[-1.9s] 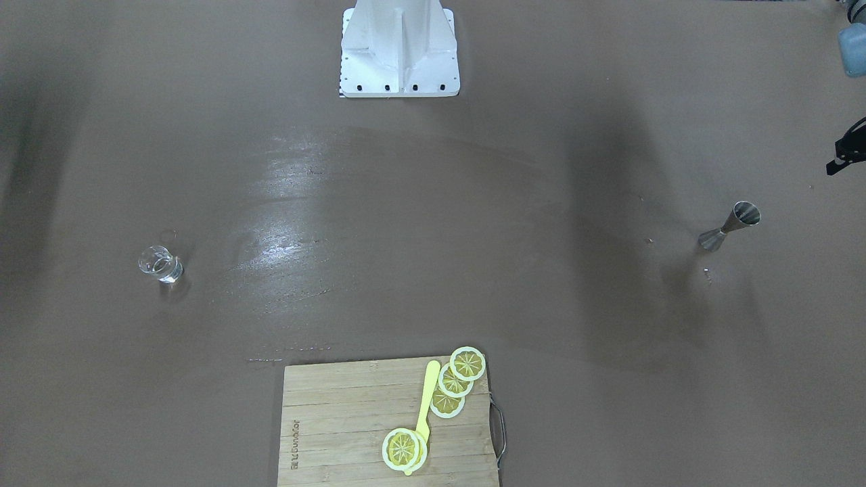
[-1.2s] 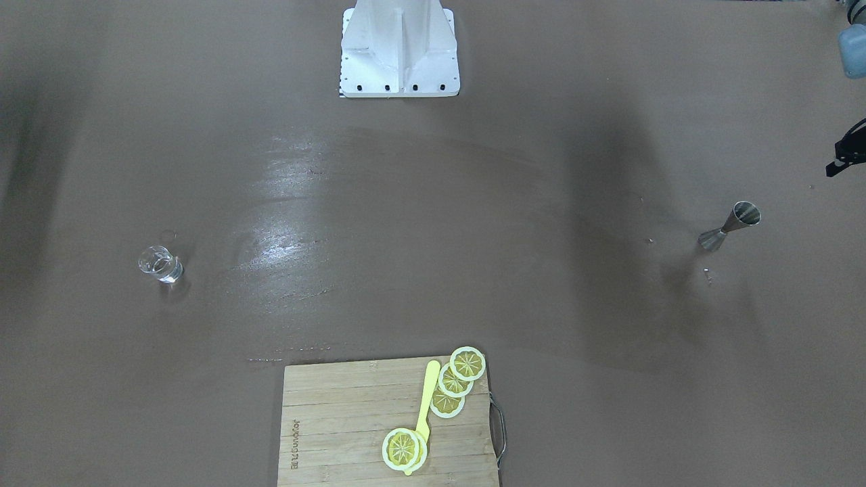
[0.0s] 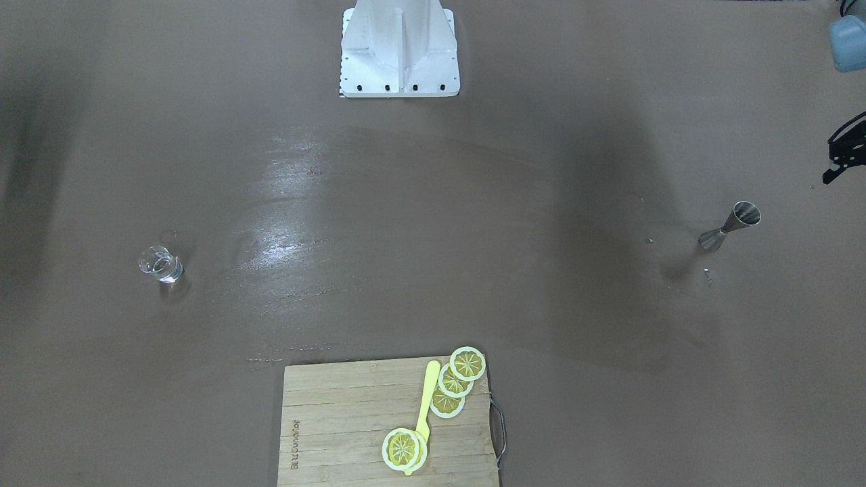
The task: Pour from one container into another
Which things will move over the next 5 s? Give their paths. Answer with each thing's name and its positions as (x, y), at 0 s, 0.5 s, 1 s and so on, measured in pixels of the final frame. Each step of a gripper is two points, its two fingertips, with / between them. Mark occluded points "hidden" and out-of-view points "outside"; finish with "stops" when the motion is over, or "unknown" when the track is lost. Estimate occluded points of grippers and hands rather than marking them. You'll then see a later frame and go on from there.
robot's left gripper: outside/(827, 182) outside/(814, 186) outside/(816, 175) outside/(827, 158) outside/(822, 170) (819, 189)/(764, 171) (809, 201)/(753, 188) (790, 202)/(738, 190) (759, 196)/(709, 188) (772, 197)/(723, 192) (755, 205)/(710, 200)
robot's right gripper: outside outside outside outside outside outside (74, 262)/(17, 296) (102, 215)/(57, 258) (107, 201)/(71, 247) (103, 209)/(73, 253) (130, 212)/(108, 255)

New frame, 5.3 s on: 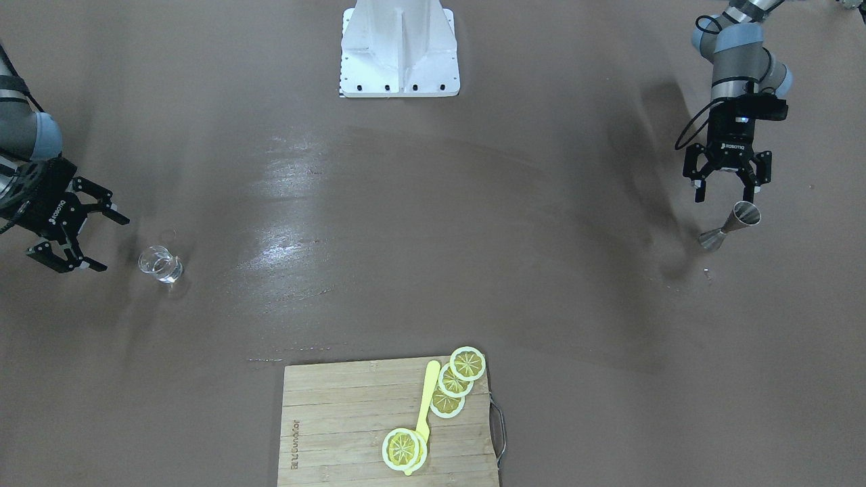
small clear glass cup: (161, 265) (161, 265) (161, 265) (161, 265) (161, 266) (161, 267) (161, 268) (143, 273) (130, 275) (118, 270) (101, 260)
steel double-cone jigger: (729, 226) (729, 226) (729, 226) (729, 226) (729, 226) (729, 226) (729, 226) (729, 226) (711, 224) (655, 226) (547, 237)
robot's left gripper: (746, 208)/(701, 203) (738, 213)/(695, 209) (744, 217)/(704, 215) (754, 221)/(715, 225) (753, 225)/(715, 230) (749, 230)/(713, 236) (748, 235)/(716, 240) (738, 240)/(722, 243) (724, 237)/(715, 238) (657, 246)/(647, 247) (542, 256)/(531, 254)
robot's right gripper: (128, 224)/(107, 267) (133, 243)/(114, 286) (152, 243)/(136, 285) (158, 244)/(144, 286) (168, 251)/(155, 293) (170, 254)/(159, 291) (172, 261)/(164, 286) (158, 265)/(150, 289) (141, 269)/(130, 296) (144, 266)/(131, 294) (128, 257)/(111, 288)

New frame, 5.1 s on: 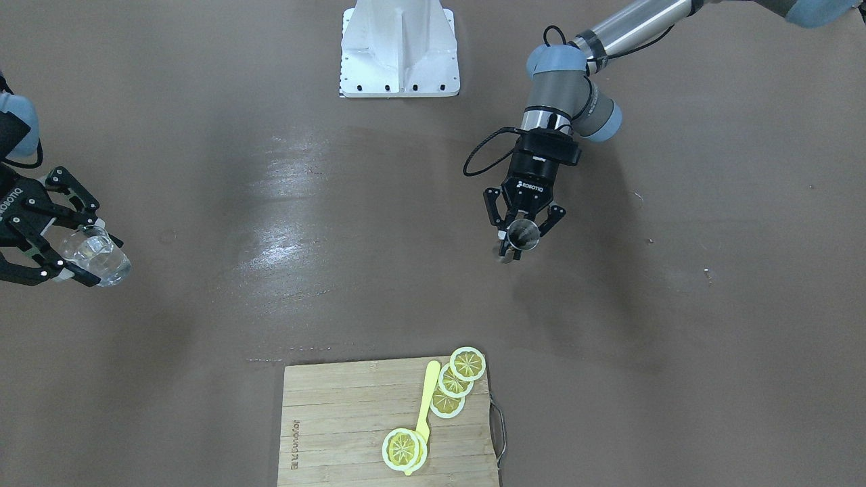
small clear glass cup: (96, 257) (120, 251) (145, 245) (169, 238) (222, 251) (263, 245) (292, 222) (298, 199) (289, 174) (283, 153) (294, 157)
steel double-cone jigger: (518, 239) (477, 238) (437, 237) (396, 235) (379, 221) (369, 209) (363, 200) (359, 193) (354, 189) stops
robot's left gripper: (518, 260)/(507, 257) (461, 269)/(450, 265) (422, 272)/(411, 267) (397, 257)/(387, 252) (376, 242)/(366, 236) (372, 227)/(364, 221) (368, 219)/(360, 213) (355, 212)/(347, 206) (352, 210)/(344, 203) stops
robot's right gripper: (124, 248)/(105, 278) (135, 207)/(116, 238) (168, 209)/(154, 240) (185, 229)/(176, 258) (226, 252)/(223, 281) (279, 238)/(281, 266) (301, 214)/(303, 242) (312, 174)/(312, 202) (295, 142)/(295, 169) (291, 147)/(289, 174) (293, 152)/(289, 180)

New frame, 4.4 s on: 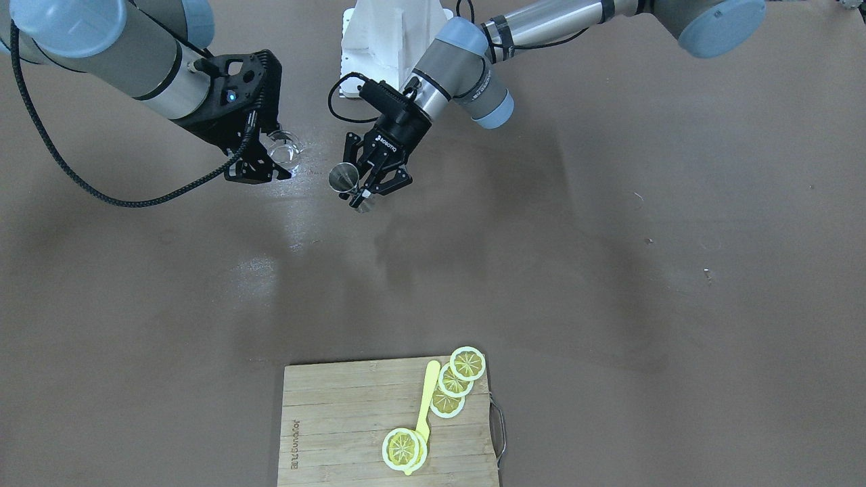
small clear glass cup: (281, 153) (293, 157) (304, 160) (310, 163) (311, 166) (311, 168) (314, 175) (316, 173) (317, 169) (312, 163) (307, 157)
robot's right gripper: (292, 145)/(289, 173) (292, 152)/(288, 180) (304, 155)/(299, 182) (312, 158)/(308, 184) (310, 159)/(306, 185) (307, 159)/(304, 185) (315, 166)/(312, 193) (317, 169)/(316, 195) (316, 161)/(317, 187) (309, 152)/(311, 179) (302, 142)/(305, 169)

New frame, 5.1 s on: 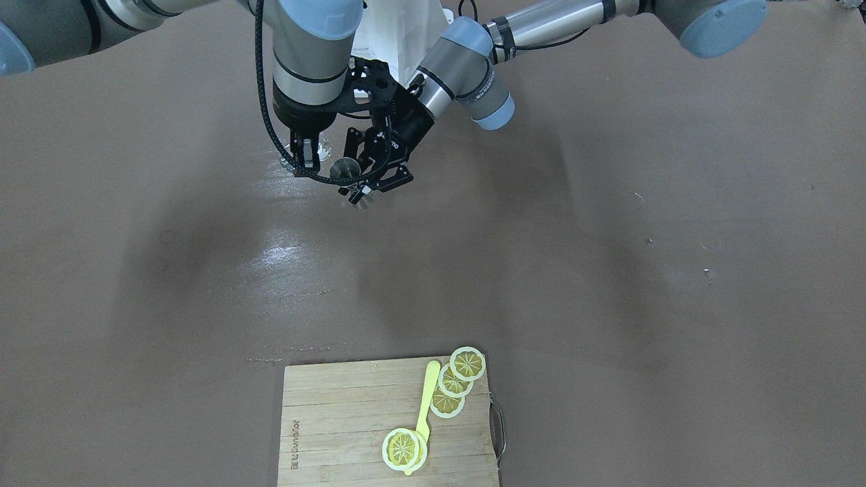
small clear glass cup: (306, 156) (306, 158) (306, 161) (306, 164) (308, 165) (294, 167) (276, 170) (240, 161) (168, 133) (97, 124) (46, 118)
steel double-cone jigger: (352, 181) (352, 181) (352, 181) (352, 181) (352, 181) (352, 181) (352, 181) (352, 181) (366, 190) (431, 226) (501, 255)
robot's left gripper: (350, 203)/(342, 196) (350, 202)/(342, 196) (350, 202)/(342, 196) (350, 202)/(342, 196) (350, 203)/(342, 196) (351, 203)/(343, 196) (351, 203)/(343, 196) (350, 203)/(342, 196) (353, 205)/(345, 198) (411, 251)/(401, 245) (496, 280)/(485, 274)
robot's right gripper: (300, 142)/(303, 169) (303, 151)/(307, 179) (307, 152)/(312, 181) (303, 150)/(308, 179) (304, 151)/(311, 180) (297, 151)/(305, 181) (285, 157)/(293, 188) (235, 147)/(241, 178) (169, 122)/(170, 153) (100, 112)/(96, 143) (47, 115)/(40, 145)

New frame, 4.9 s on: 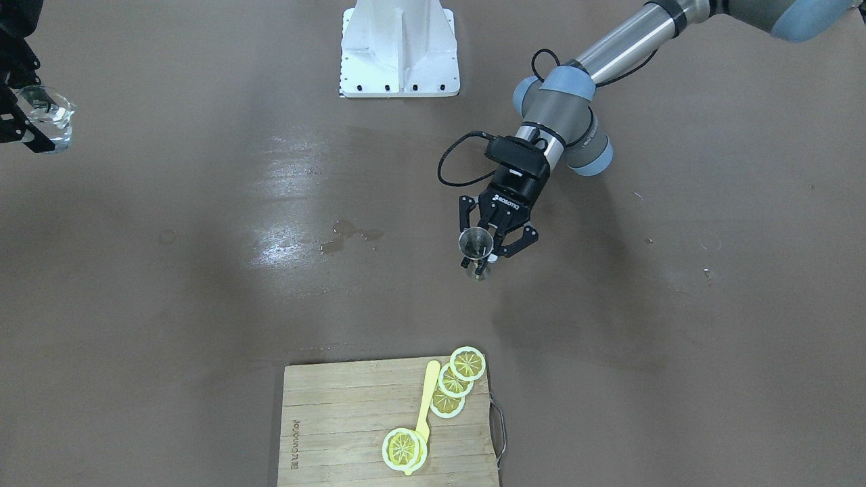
small clear glass cup: (46, 118) hidden hidden hidden hidden (5, 295) (13, 299) (25, 306) (36, 312) (61, 307) (88, 295)
steel double-cone jigger: (476, 252) (563, 265) (649, 267) (735, 246) (785, 244) (817, 254) (819, 248) (810, 236) (801, 223) stops
robot's left gripper: (473, 275)/(463, 269) (557, 300)/(546, 295) (643, 291)/(632, 286) (726, 267)/(715, 262) (796, 258)/(783, 254) (828, 276)/(816, 274) (819, 281)/(806, 282) (814, 269)/(802, 270) (802, 238)/(792, 241) stops
robot's right gripper: (62, 113)/(56, 143) (11, 123)/(0, 152) outside outside outside (11, 277)/(6, 306) (18, 285)/(10, 317) (21, 292)/(9, 325) (45, 300)/(31, 332) (96, 297)/(82, 328) (111, 287)/(97, 316)

